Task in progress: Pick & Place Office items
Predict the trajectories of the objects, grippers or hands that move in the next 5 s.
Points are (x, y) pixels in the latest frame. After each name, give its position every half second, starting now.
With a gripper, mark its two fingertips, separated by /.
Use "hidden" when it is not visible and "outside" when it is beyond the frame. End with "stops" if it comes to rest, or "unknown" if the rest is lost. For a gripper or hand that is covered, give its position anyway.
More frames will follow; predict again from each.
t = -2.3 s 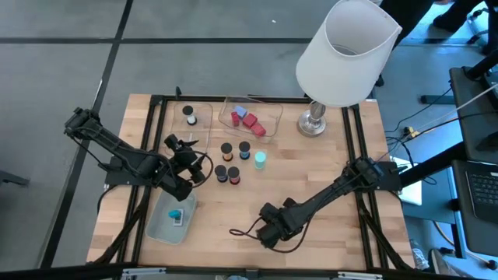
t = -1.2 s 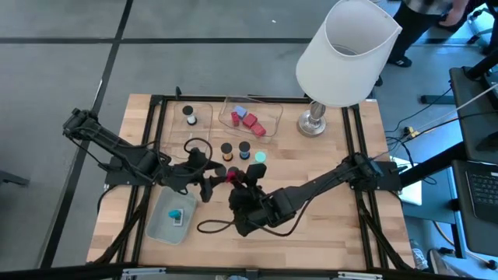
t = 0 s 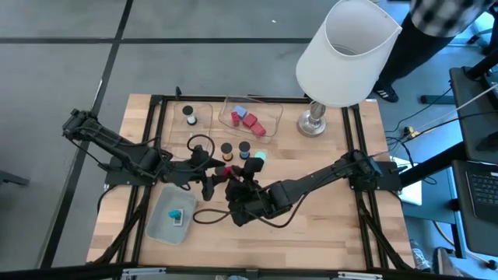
red rubber stamp: (230, 172) (230, 172) (229, 173) (228, 174) hidden hidden hidden (175, 201) stops
robot's left gripper: (226, 164)/(230, 176) (228, 170)/(229, 174) (227, 173)/(228, 176) (213, 178)/(214, 181) (169, 188)/(170, 191) (167, 195)/(169, 198) (169, 193)/(172, 199) (194, 173)/(195, 181) (198, 158)/(200, 167) (200, 155)/(204, 167) (204, 146)/(208, 159)
robot's right gripper: (230, 173)/(233, 165) (231, 172)/(234, 165) (225, 187)/(230, 172) (247, 196)/(252, 176) (249, 199)/(254, 180) (248, 197)/(254, 178) (248, 195)/(254, 177) (258, 193)/(255, 175) (280, 166)/(284, 148) (297, 159)/(304, 144) (306, 151)/(316, 138)

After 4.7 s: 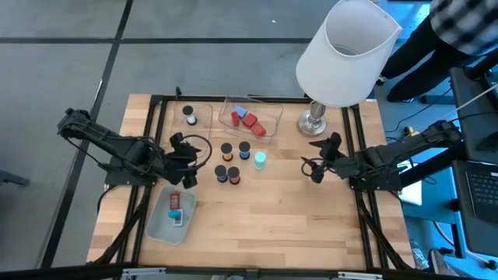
robot's left gripper: (201, 152)/(205, 164) (206, 148)/(210, 160) (206, 148)/(210, 160) (206, 148)/(210, 160) (206, 148)/(210, 160) (206, 149)/(210, 161) (206, 149)/(210, 161) (214, 161)/(214, 174) (220, 170)/(218, 183) (221, 165)/(220, 181) (223, 162)/(222, 179)
robot's right gripper: (301, 157)/(309, 143) (309, 146)/(320, 136) (314, 138)/(325, 132) (306, 155)/(312, 147) (306, 181)/(307, 172) (305, 178)/(305, 171) (310, 174)/(308, 166) (311, 166)/(310, 159) stops

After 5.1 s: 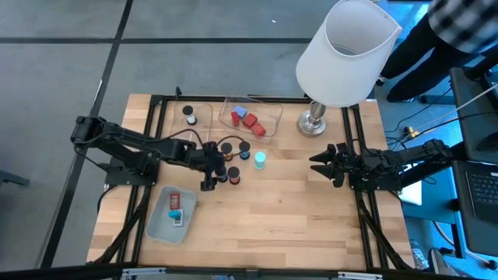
purple thread spool: (221, 173) (220, 172) (220, 163) (191, 132) (185, 130) stops
robot's left gripper: (223, 162)/(222, 179) (220, 165)/(221, 176) (220, 161)/(221, 171) (182, 122)/(190, 130) (181, 126)/(189, 133) (179, 126)/(187, 132) (181, 124)/(191, 130) (201, 120)/(207, 131) (222, 143)/(222, 157) (224, 145)/(226, 159) (224, 141)/(228, 157)

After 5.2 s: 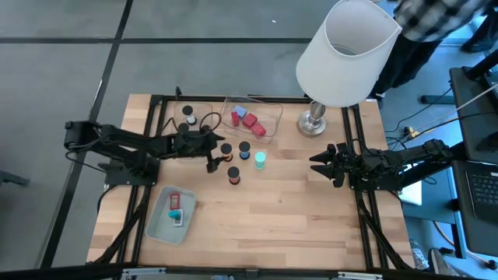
orange thread spool: (226, 152) (226, 152) (227, 152) (226, 148) (222, 131) (214, 126) (207, 122) stops
robot's left gripper: (225, 140)/(229, 157) (227, 139)/(232, 156) (227, 145)/(230, 156) (228, 145)/(231, 154) (218, 121)/(224, 129) (195, 112)/(204, 118) (197, 113)/(206, 117) (200, 114)/(210, 118) (200, 109)/(213, 117) (225, 139)/(229, 154) (234, 161)/(235, 177)

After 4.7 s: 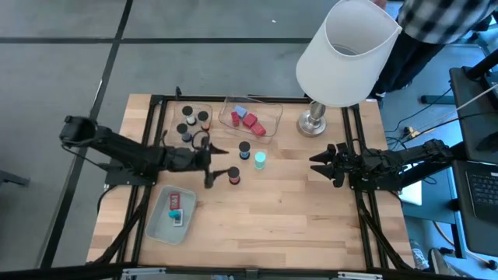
red thread spool: (233, 175) (233, 175) (233, 175) (233, 175) (233, 171) (227, 153) (212, 148) (200, 145) (202, 143) (200, 133) (200, 132)
robot's left gripper: (229, 153)/(231, 169) (237, 162)/(239, 180) (236, 162)/(240, 180) (237, 166)/(239, 180) (237, 167)/(239, 177) (227, 141)/(232, 150) (195, 122)/(204, 129) (192, 125)/(201, 129) (194, 127)/(203, 131) (196, 126)/(205, 129) (197, 123)/(208, 128)

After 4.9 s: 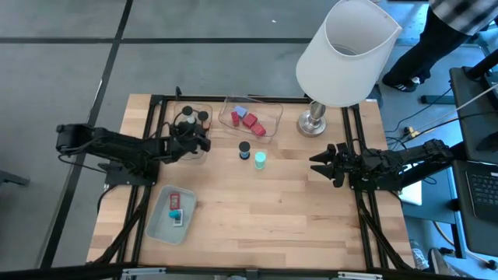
blue thread spool: (244, 150) (244, 150) (244, 150) (244, 150) (244, 150) (244, 150) (238, 149) (221, 146) (204, 143) (194, 143) (193, 145)
robot's left gripper: (196, 125)/(207, 130) (203, 120)/(213, 128) (229, 137)/(235, 150) (243, 142)/(249, 158) (242, 137)/(250, 153) (243, 137)/(250, 151) (246, 142)/(250, 151) (233, 130)/(239, 139) (200, 131)/(209, 138) (190, 133)/(199, 139) (191, 136)/(200, 142)

